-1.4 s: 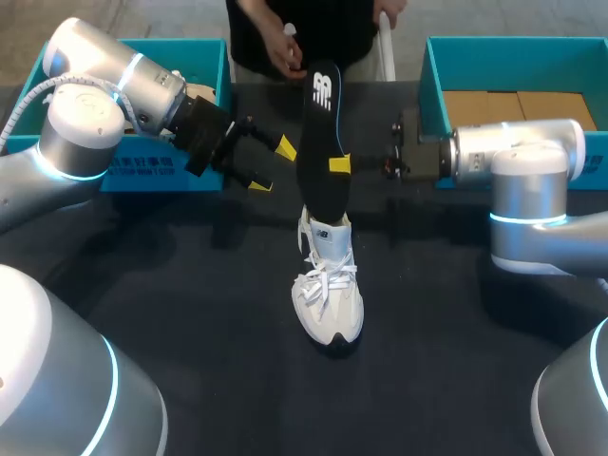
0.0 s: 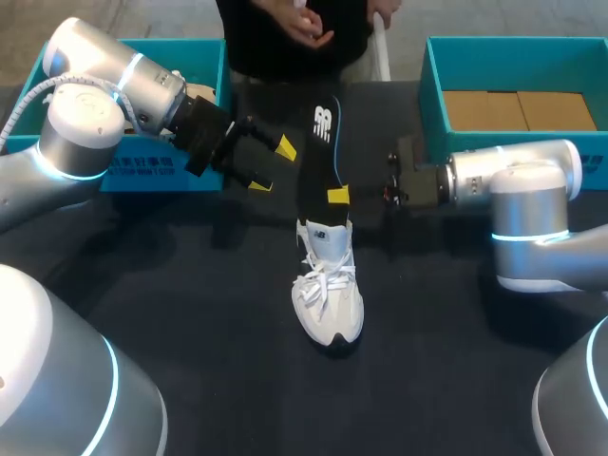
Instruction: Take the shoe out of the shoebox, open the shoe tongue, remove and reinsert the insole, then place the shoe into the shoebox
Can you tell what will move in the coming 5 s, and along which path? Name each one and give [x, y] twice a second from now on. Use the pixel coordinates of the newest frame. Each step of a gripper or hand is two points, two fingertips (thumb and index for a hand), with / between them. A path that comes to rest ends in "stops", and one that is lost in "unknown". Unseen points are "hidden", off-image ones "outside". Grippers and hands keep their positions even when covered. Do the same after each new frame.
black insole: [322, 174] [322, 178] [322, 181] [322, 185] [322, 184] [322, 188] [322, 199] [324, 204] [324, 208] [325, 212] [325, 219]
hand on the left: [321, 23]/[333, 34] [316, 27]/[327, 38] [310, 30]/[321, 42] [305, 34]/[315, 46] [308, 32]/[318, 43] stops
robot's right gripper: [328, 196]/[329, 196] [330, 199]/[330, 198] [331, 209]/[332, 208] [329, 203]/[330, 200] [323, 188]/[323, 186] [323, 193]/[323, 193] [324, 207]/[324, 206] [320, 211]/[320, 209] [315, 196]/[315, 194] [314, 201]/[314, 201] [313, 214]/[312, 213]

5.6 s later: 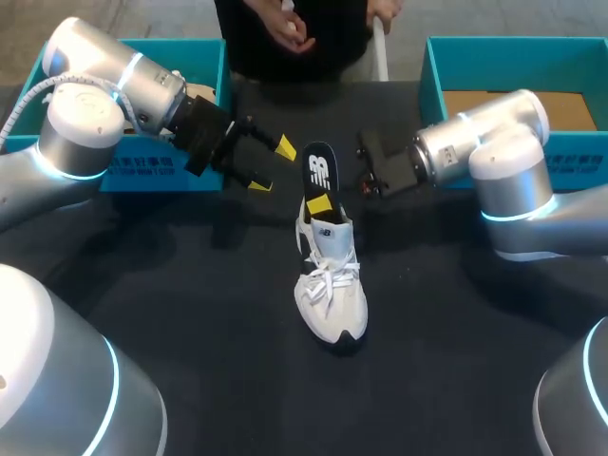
black insole: [326, 219] [325, 221] [323, 223] [325, 232] [326, 238] [328, 238] [328, 248] [329, 256] stops
hand on the left: [305, 30]/[315, 40] [305, 30]/[315, 39] [304, 29]/[315, 38] [309, 26]/[320, 36] [307, 23]/[318, 34] [289, 19]/[298, 32] outside outside outside outside outside
hand on the right: [369, 26]/[388, 33] [369, 26]/[388, 34] [369, 27]/[388, 34] [374, 28]/[391, 37] [376, 30]/[393, 40] [370, 33]/[386, 44] [283, 28]/[299, 42] [190, 34]/[203, 45] outside outside outside
robot's right gripper: [309, 209]/[308, 206] [319, 202]/[319, 199] [314, 204]/[314, 204] [318, 217]/[318, 217] [317, 220]/[319, 218] [316, 206]/[317, 204] [315, 214]/[315, 213] [315, 223]/[316, 222] [314, 205]/[316, 203] [313, 215]/[314, 214] [309, 217]/[312, 215]

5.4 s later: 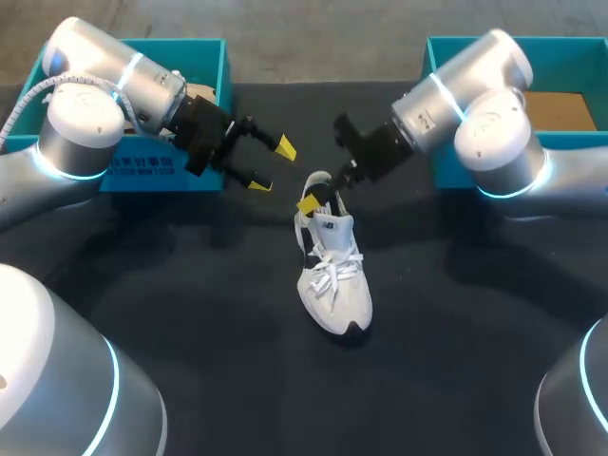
robot's left gripper: [292, 157]/[271, 184] [292, 157]/[271, 184] [292, 157]/[271, 184] [292, 157]/[271, 184] [292, 157]/[271, 184] [292, 157]/[271, 184] [292, 157]/[271, 184] [292, 157]/[271, 184] [292, 157]/[271, 184] [286, 146]/[264, 173] [269, 138]/[247, 166]
robot's right gripper: [301, 210]/[309, 202] [296, 201]/[310, 193] [296, 194]/[313, 185] [297, 179]/[318, 171] [318, 179]/[328, 178] [326, 175]/[326, 175] [327, 186]/[327, 186] [328, 199]/[328, 199] [325, 209]/[325, 209] [324, 215]/[324, 215] [325, 222]/[325, 222]

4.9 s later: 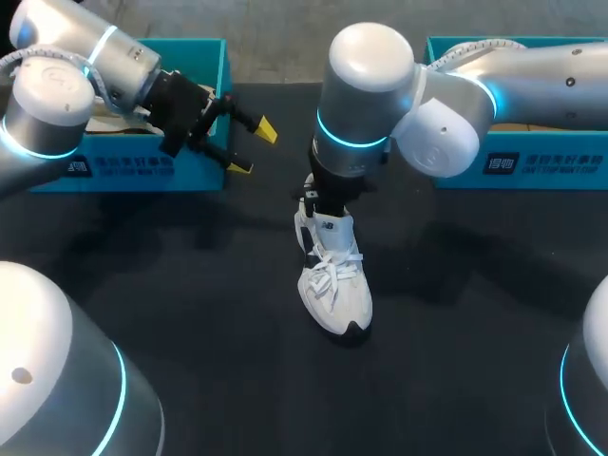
hand on the left: outside outside [164, 28]/[161, 40] [200, 29]/[195, 42] [256, 27]/[250, 41] [289, 18]/[287, 30] [286, 16]/[284, 27] [282, 13]/[280, 25] [206, 11]/[202, 21] outside outside
hand on the right: outside outside outside outside [432, 21]/[434, 32] [464, 30]/[469, 40] outside outside outside [193, 28]/[203, 38] outside
robot's left gripper: [273, 139]/[251, 167] [252, 124]/[231, 152] [244, 117]/[223, 146] [244, 120]/[222, 149] [245, 118]/[223, 147] [235, 106]/[212, 135] stops
robot's right gripper: [325, 220]/[325, 220] [325, 226]/[325, 226] [325, 204]/[325, 204] [323, 210]/[323, 210] [320, 205]/[320, 205] [322, 208]/[322, 208] [316, 214]/[316, 214] [318, 211]/[318, 211] [327, 218]/[327, 218] [328, 221]/[328, 221] [327, 228]/[339, 226]

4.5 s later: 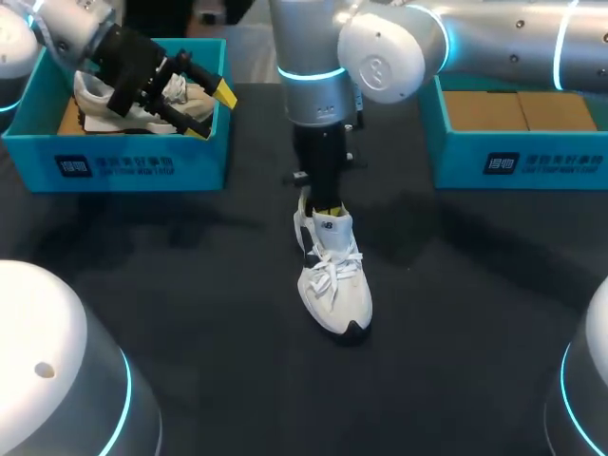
robot's right gripper: [328, 221]/[328, 221] [327, 228]/[339, 226] [307, 231]/[352, 223] [306, 226]/[355, 219] [310, 221]/[362, 216] [306, 242]/[361, 237] [321, 252]/[341, 251] [322, 243]/[342, 241] [324, 232]/[342, 230] [322, 219]/[347, 216] [321, 214]/[351, 200]

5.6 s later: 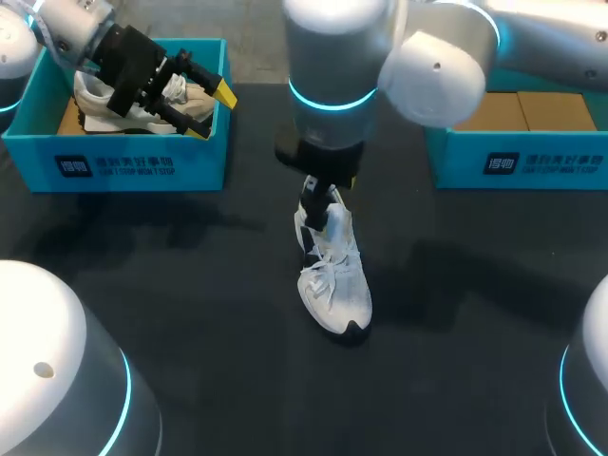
white sneaker: [333, 256] [333, 256] [333, 256] [333, 256] [333, 256] [333, 257] [336, 244] [340, 221] [349, 191] [358, 173] [365, 168]
black insole: [332, 259] [332, 259] [332, 259] [332, 259] [332, 259] [332, 260] [335, 247] [339, 224] [348, 194] [357, 176] [364, 171]
robot's right gripper: [321, 229]/[344, 189] [322, 227]/[339, 183] [321, 189]/[323, 145] [314, 191]/[312, 151] [322, 200]/[320, 162] [323, 200]/[322, 184] [325, 193]/[325, 188] [327, 159]/[328, 154] [340, 126]/[341, 120] [348, 112]/[350, 106] [378, 94]/[380, 89]

